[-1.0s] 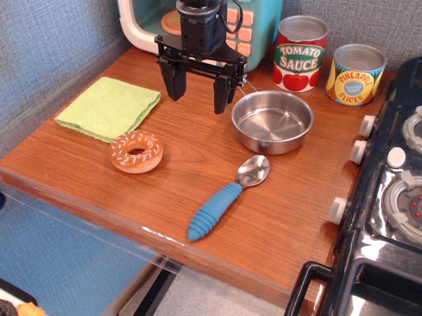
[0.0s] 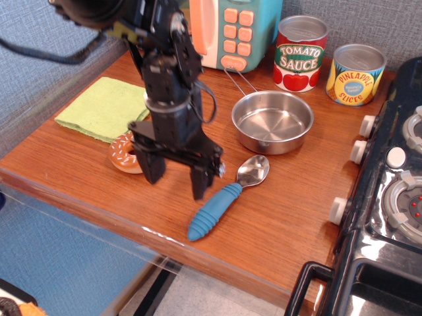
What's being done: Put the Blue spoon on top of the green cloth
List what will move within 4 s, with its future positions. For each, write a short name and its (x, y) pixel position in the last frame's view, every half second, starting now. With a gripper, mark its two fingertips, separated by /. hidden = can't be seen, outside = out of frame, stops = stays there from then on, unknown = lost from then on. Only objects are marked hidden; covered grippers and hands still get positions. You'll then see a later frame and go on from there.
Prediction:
blue-handled spoon: (228, 197) (228, 197) (228, 197) (219, 182) (169, 113) (130, 102) (92, 92) (106, 98) (111, 114)
black robot gripper: (154, 182)/(198, 199) (176, 197)/(217, 217) (205, 205)/(233, 221) (202, 188)/(223, 201) (155, 118)/(177, 128) (116, 107)/(135, 117) (76, 96)/(94, 105) (88, 97)/(111, 106) (86, 103)/(119, 113)

